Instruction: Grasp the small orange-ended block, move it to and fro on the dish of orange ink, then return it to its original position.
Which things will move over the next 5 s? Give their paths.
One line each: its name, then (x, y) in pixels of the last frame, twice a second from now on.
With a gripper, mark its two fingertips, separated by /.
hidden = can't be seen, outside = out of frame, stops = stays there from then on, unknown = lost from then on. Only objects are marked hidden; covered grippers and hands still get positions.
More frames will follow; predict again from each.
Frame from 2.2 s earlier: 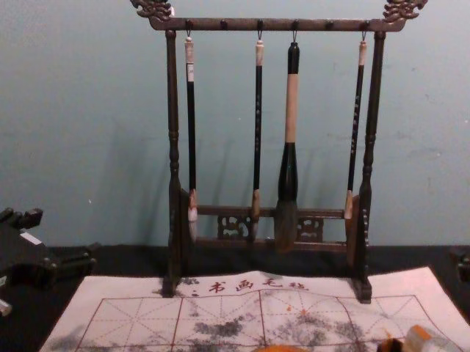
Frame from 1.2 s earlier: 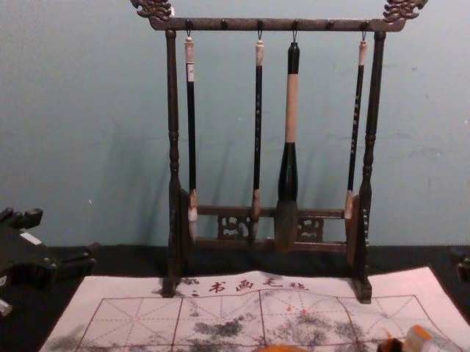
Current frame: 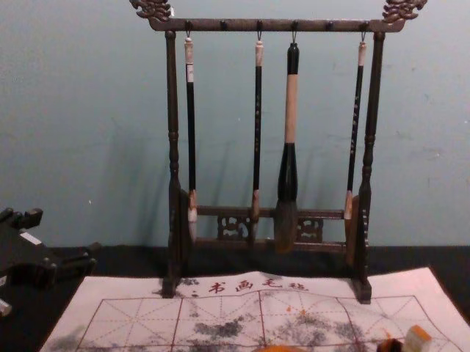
small orange-ended block: (414, 345) (414, 345) (414, 345) (414, 345) (414, 345) (414, 345) (414, 345) (415, 345) (406, 306) (397, 250) (359, 275)
robot's right gripper: outside outside (392, 349)/(445, 317) (377, 351)/(430, 322) (377, 349)/(429, 319) (386, 343)/(418, 324) (402, 336)/(410, 332) (405, 334)/(408, 332) (411, 297)/(414, 295) (387, 226)/(390, 225) (301, 253)/(304, 251)

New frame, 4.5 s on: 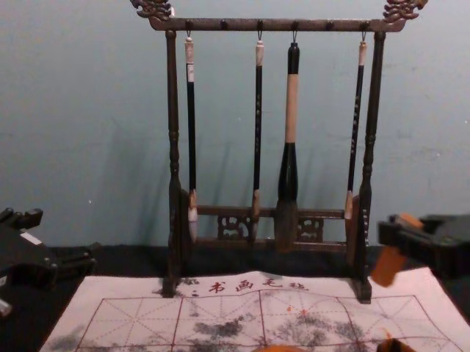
small orange-ended block: (397, 250) (359, 275) (322, 300) (285, 325) (288, 325) (292, 326) (297, 328) (304, 332) (306, 337) (292, 343) (275, 341)
robot's right gripper: (387, 226)/(390, 225) (301, 253)/(304, 251) (274, 287)/(276, 285) (275, 305)/(278, 302) (272, 308)/(275, 305) (277, 308)/(280, 305) (289, 309)/(291, 307) (298, 315)/(300, 312) (294, 326)/(297, 323) (278, 336)/(281, 333) (262, 333)/(265, 330)

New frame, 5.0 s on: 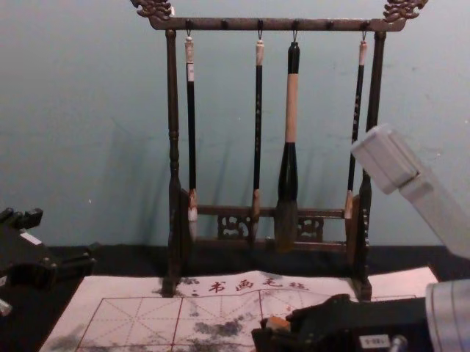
small orange-ended block: (275, 341) (280, 335) (285, 329) (305, 331) (292, 337) (280, 344) (264, 337) (283, 329) (303, 332) (287, 334) (272, 336)
robot's right gripper: (262, 333)/(265, 330) (260, 321)/(262, 319) (274, 311)/(277, 309) (292, 313)/(295, 311) (294, 328)/(296, 326) (267, 339)/(269, 336) (252, 326)/(255, 323) (272, 311)/(274, 308) (290, 316)/(293, 313) (288, 331)/(290, 328) (261, 338)/(264, 335)

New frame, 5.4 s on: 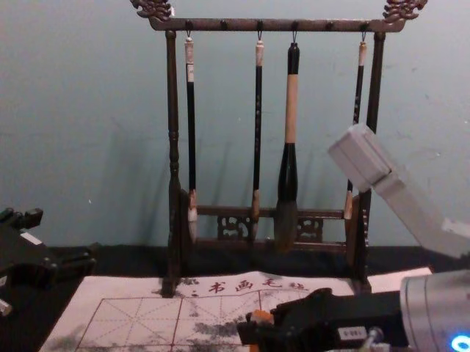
small orange-ended block: (259, 337) (269, 332) (279, 330) (284, 312) (300, 265) (354, 244) (407, 281) (417, 316) (417, 327) (416, 335) (412, 337)
robot's right gripper: (248, 328)/(250, 326) (257, 316)/(260, 313) (270, 314)/(272, 311) (271, 301)/(274, 298) (285, 234)/(288, 232) (348, 211)/(351, 209) (405, 262)/(407, 260) (405, 294)/(408, 292) (402, 306)/(405, 304) (403, 319)/(406, 317) (396, 325)/(399, 323)

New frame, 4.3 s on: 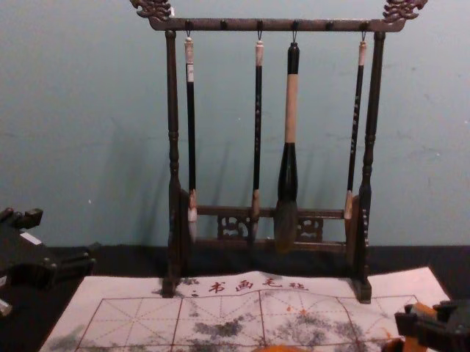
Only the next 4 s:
small orange-ended block: (418, 334) (414, 336) (410, 338) (412, 343) (415, 346) stops
robot's right gripper: (406, 317)/(409, 315) (398, 319)/(401, 317) (394, 329)/(397, 327) (387, 332)/(399, 323) (374, 336)/(406, 313) (411, 219)/(469, 197) (435, 280)/outside stops

